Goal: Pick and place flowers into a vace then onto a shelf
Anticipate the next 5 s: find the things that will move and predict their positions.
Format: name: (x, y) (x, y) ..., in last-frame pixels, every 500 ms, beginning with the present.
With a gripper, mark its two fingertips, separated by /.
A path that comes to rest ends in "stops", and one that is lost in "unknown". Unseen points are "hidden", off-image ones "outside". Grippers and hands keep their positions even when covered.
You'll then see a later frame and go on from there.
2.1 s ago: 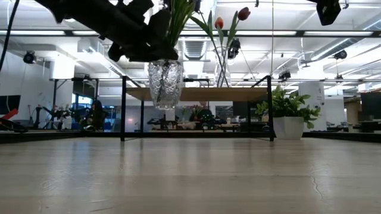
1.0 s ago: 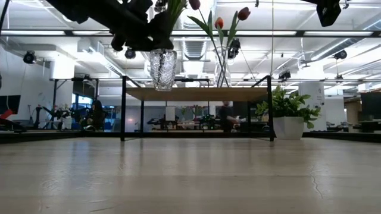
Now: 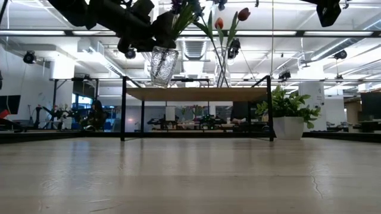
textured clear glass vase: (164, 62) (164, 60) (163, 58) (163, 59) (163, 66) (162, 70) stops
blue flower bouquet: (180, 27) (178, 25) (175, 23) (172, 24) (172, 32) (172, 36) (171, 37) (172, 36) (172, 36) (171, 36) (168, 36)
robot's left gripper: (163, 50)/(172, 48) (163, 48)/(172, 45) (161, 41)/(169, 38) (158, 45)/(166, 42) (158, 54)/(167, 51) (158, 58)/(167, 56) (157, 58)/(166, 57) (157, 60)/(166, 58) stops

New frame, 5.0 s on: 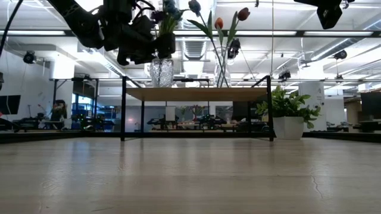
robot's left gripper: (156, 62)/(168, 60) (156, 62)/(168, 60) (159, 62)/(170, 59) (158, 63)/(170, 61) (157, 63)/(170, 61) (156, 61)/(172, 59) (155, 56)/(171, 54) (151, 56)/(167, 55) (148, 57)/(165, 57) (148, 57)/(165, 57) (148, 52)/(165, 51)

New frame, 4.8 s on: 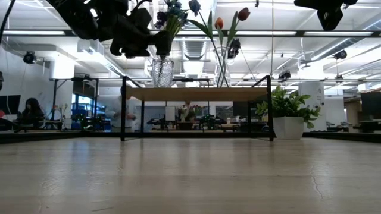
robot's left gripper: (149, 55)/(166, 54) (146, 40)/(163, 38) (130, 10)/outside outside (127, 9)/outside (111, 29)/(105, 10) (96, 27)/(86, 9) (95, 26)/(87, 7) (97, 26)/(86, 6) (95, 26)/(83, 8) (92, 9)/outside
robot's right gripper: outside/(295, 3) outside/(295, 3) (296, 0)/(295, 4) outside outside outside outside/(329, 2) (325, 1)/(321, 6) (308, 18)/(304, 22) (300, 32)/(298, 35) (299, 33)/(297, 36)

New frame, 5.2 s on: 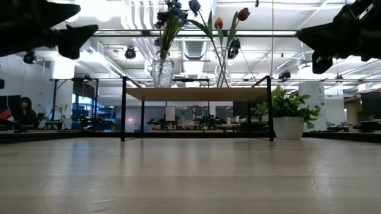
robot's left gripper: (99, 33)/(86, 17) (94, 64)/(73, 45) (96, 58)/(75, 39) (97, 56)/(75, 45) stops
robot's right gripper: (299, 34)/(297, 38) (296, 55)/(295, 59) (295, 60)/(294, 63) (295, 61)/(294, 62) (300, 56)/(298, 58) stops

